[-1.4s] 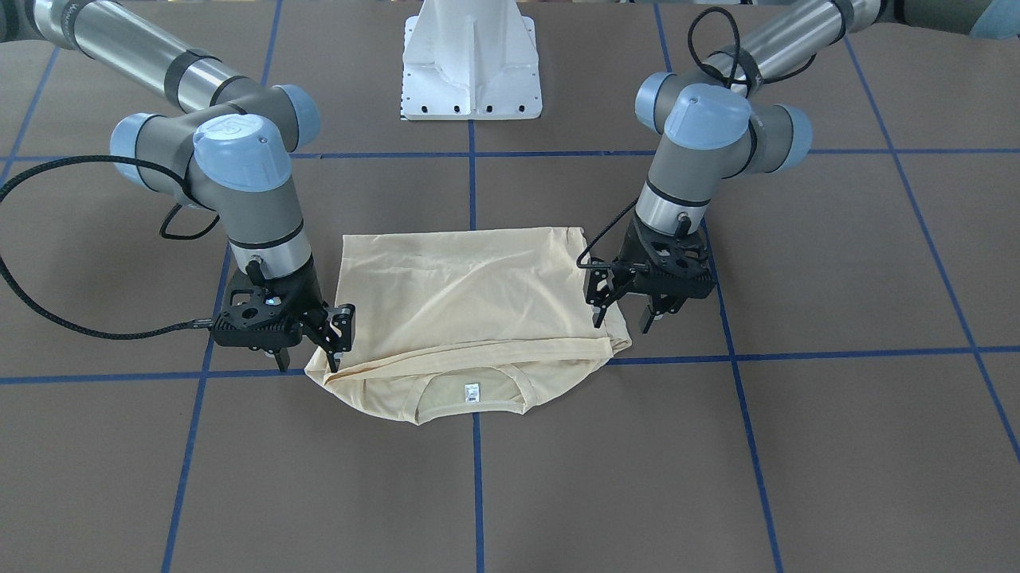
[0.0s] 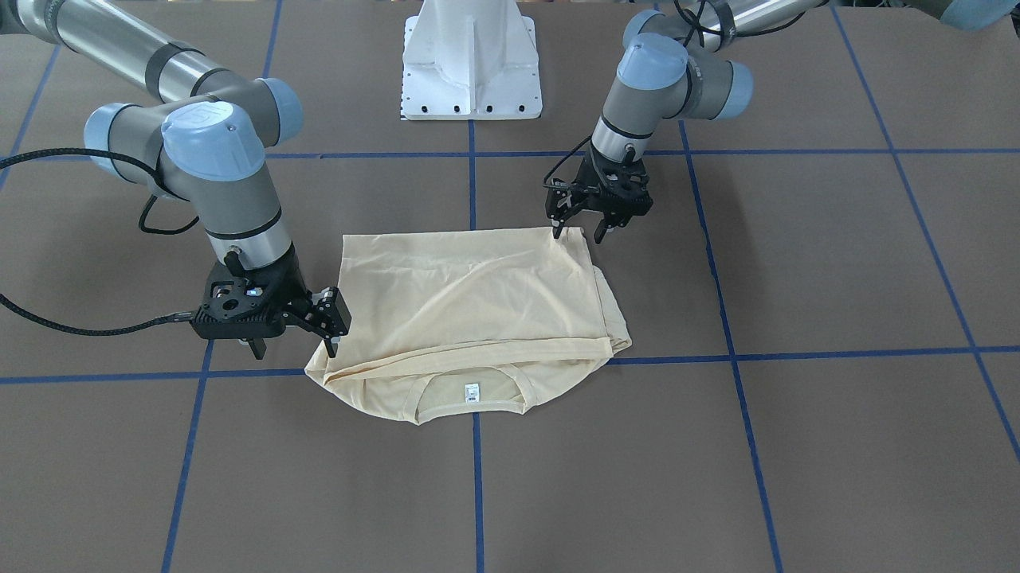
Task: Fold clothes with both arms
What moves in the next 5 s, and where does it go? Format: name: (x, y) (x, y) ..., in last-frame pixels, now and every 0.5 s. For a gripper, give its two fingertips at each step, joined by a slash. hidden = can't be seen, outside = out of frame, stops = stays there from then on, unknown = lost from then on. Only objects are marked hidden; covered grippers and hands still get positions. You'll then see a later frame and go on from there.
cream T-shirt: (470, 317) (470, 317) (470, 317) (478, 323) (512, 351) (547, 378) (566, 393) stops
robot's left gripper: (592, 245)/(554, 240) (574, 245)/(564, 244) (578, 246)/(577, 246) (640, 297)/(639, 296) (693, 395)/(692, 395) (682, 487)/(681, 487) (712, 492)/(674, 486) (761, 449)/(694, 431) stops
robot's right gripper: (331, 355)/(265, 356) (331, 355)/(265, 356) (332, 354)/(266, 356) (333, 354)/(267, 356) (334, 353)/(268, 355) (335, 353)/(269, 354) (370, 344)/(307, 344) (457, 348)/(399, 339) (483, 346)/(431, 338) (472, 351)/(432, 345) (470, 351)/(434, 346)

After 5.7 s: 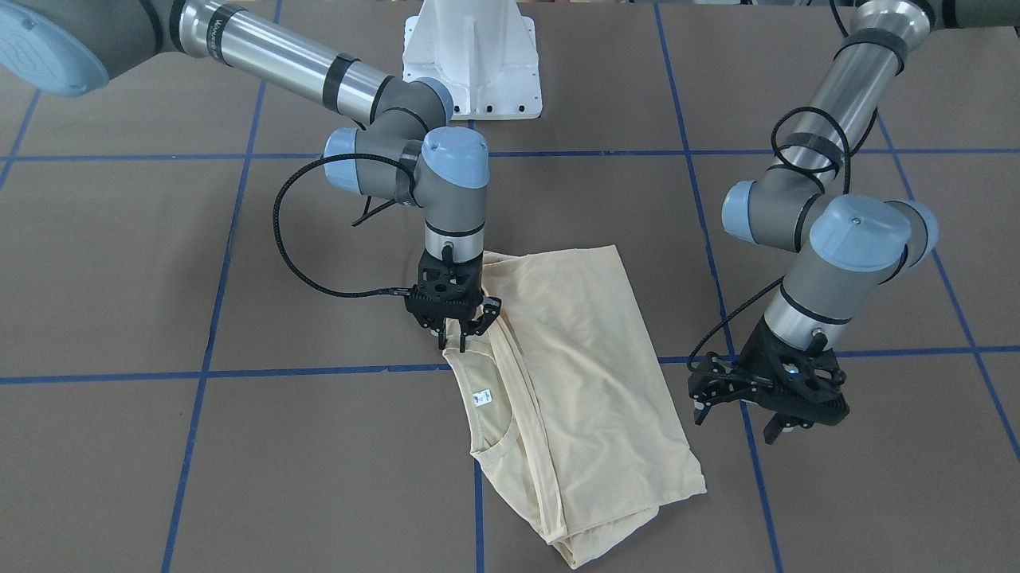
cream T-shirt: (566, 393) (543, 378) (523, 365) (511, 357) (499, 348) stops
robot's right gripper: (462, 351)/(444, 349) (446, 343)/(445, 343) (410, 281)/(409, 281) (415, 267)/(393, 267) (461, 284)/(404, 282) (471, 288)/(416, 286) (459, 283)/(405, 283) (404, 278)/(348, 282) (364, 274)/(305, 278) (428, 296)/(367, 297) (461, 337)/(403, 339)

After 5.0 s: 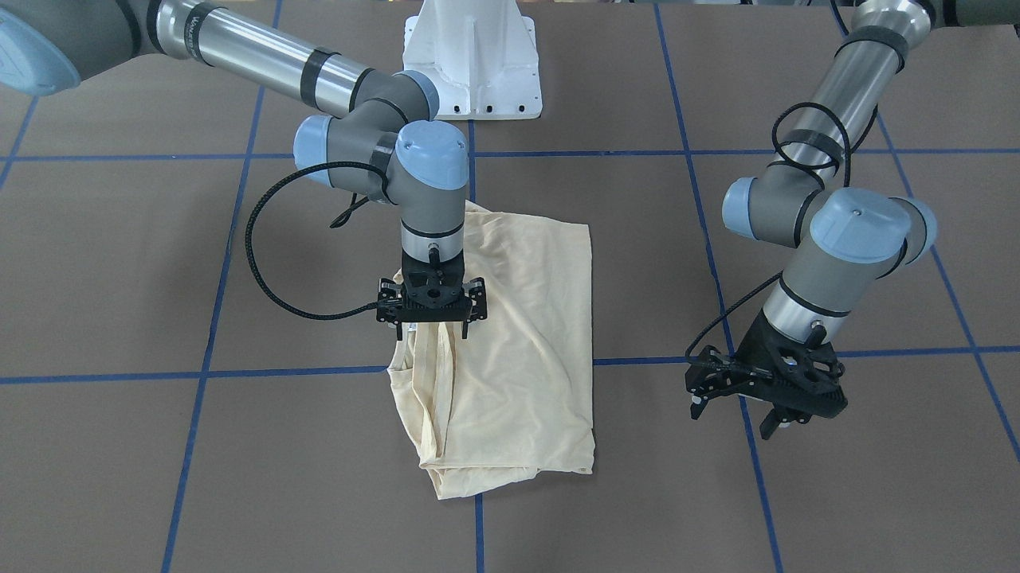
cream T-shirt: (497, 347) (495, 348) (469, 351) (449, 353) stops
robot's left gripper: (757, 437)/(692, 418) (756, 437)/(691, 418) (755, 437)/(690, 417) (754, 436)/(689, 417) (749, 434)/(685, 415) (675, 371)/(616, 355) (595, 258)/(544, 244) (564, 235)/(521, 228) (553, 239)/(519, 236) (538, 238)/(516, 236) (534, 238)/(518, 237)
robot's right gripper: (461, 337)/(403, 338) (453, 348)/(396, 348) (413, 353)/(355, 353) (357, 359)/(294, 363) (340, 356)/(276, 359) (323, 301)/(256, 306) (310, 249)/(247, 251) (293, 242)/(234, 248) stops

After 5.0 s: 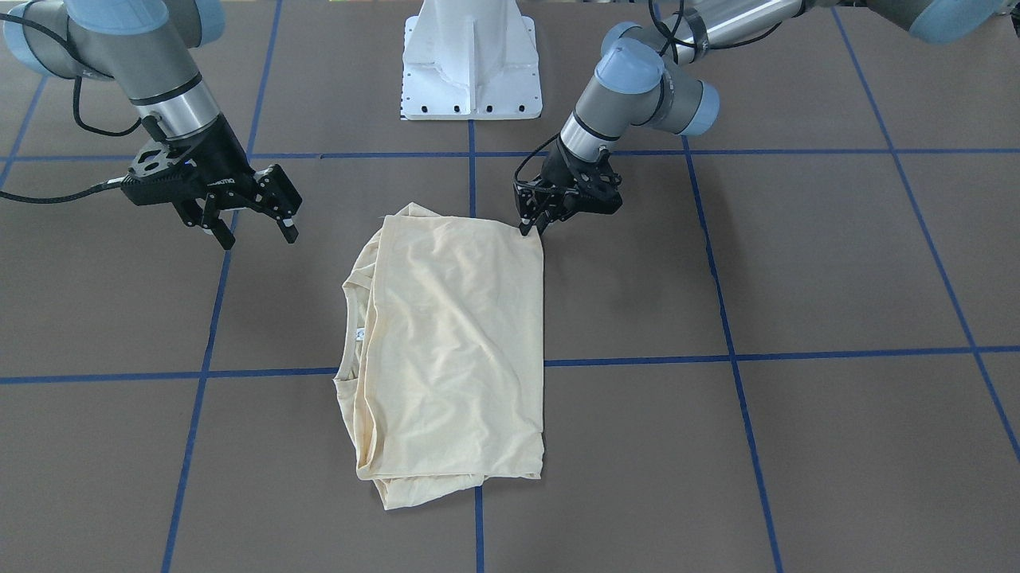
cream T-shirt: (449, 353) (450, 351) (455, 346) (466, 333) (473, 325) stops
robot's left gripper: (534, 238)/(518, 237) (528, 235)/(527, 235) (550, 212)/(549, 212) (560, 200)/(560, 200) stops
robot's right gripper: (293, 242)/(234, 248) (307, 239)/(250, 243) (354, 215)/(303, 217) (385, 193)/(337, 194) (422, 194)/(383, 188) (429, 205)/(398, 200) (429, 216)/(399, 210) (429, 222)/(401, 215) (428, 223)/(409, 218) (428, 223)/(413, 220) (421, 222)/(418, 221)

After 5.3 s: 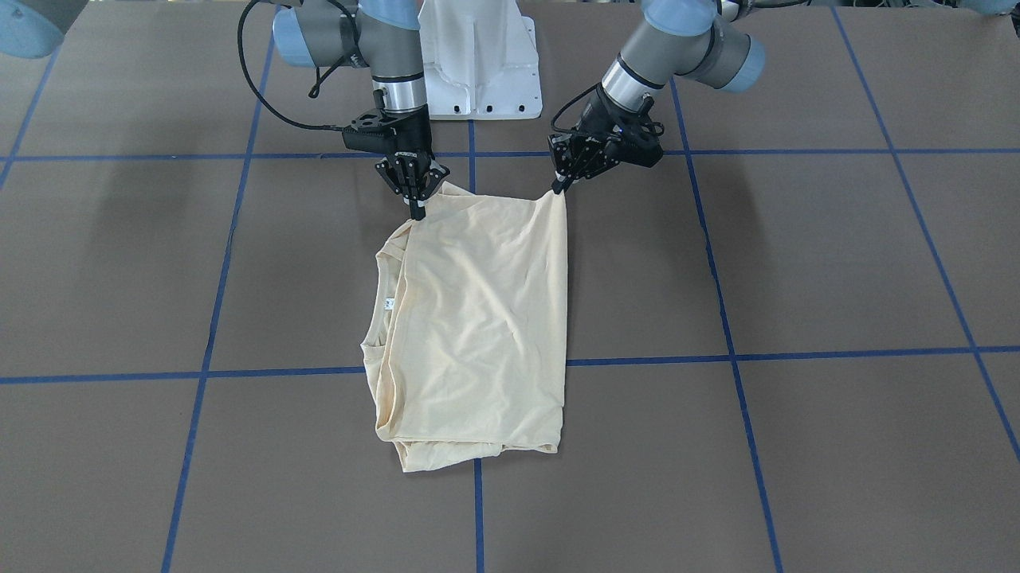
cream T-shirt: (473, 325) (477, 294) (481, 263) (484, 232) (483, 254) (482, 273) (486, 280) stops
robot's left gripper: (552, 194)/(552, 194) (540, 155)/(539, 155) (533, 88)/(533, 87) (542, 106)/(542, 106) (547, 183)/(546, 183) (562, 233)/(561, 233) (577, 278)/(576, 278) (599, 295)/(570, 293) (643, 300)/(584, 289) stops
robot's right gripper: (420, 217)/(419, 217) (411, 179)/(411, 179) (401, 126)/(401, 126) (415, 164)/(415, 164) (410, 219)/(410, 219) (412, 272)/(411, 272) (419, 308)/(414, 307) (447, 322)/(410, 316) (476, 289)/(428, 284) (463, 281)/(429, 279) (437, 296)/(437, 296)

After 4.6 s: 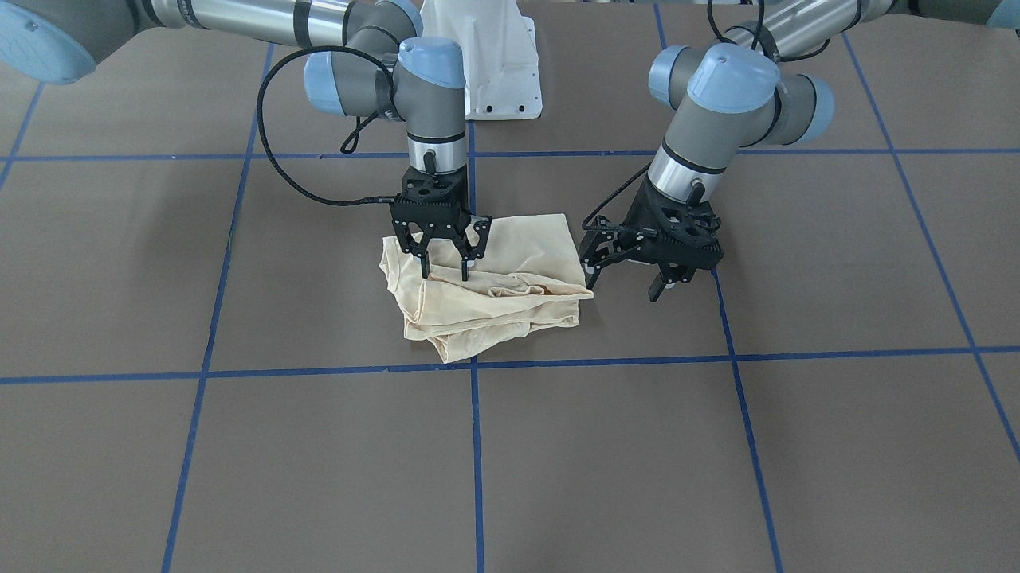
robot's left gripper: (645, 301)/(586, 289) (647, 301)/(588, 289) (648, 300)/(589, 289) (647, 293)/(588, 280) (738, 254)/(672, 238) (995, 237)/(909, 218) outside outside outside outside outside
robot's right gripper: (461, 282)/(430, 280) (433, 301)/(433, 301) (414, 341)/(414, 341) (426, 359)/(392, 355) (312, 338)/(241, 340) (53, 288)/outside outside outside outside stops

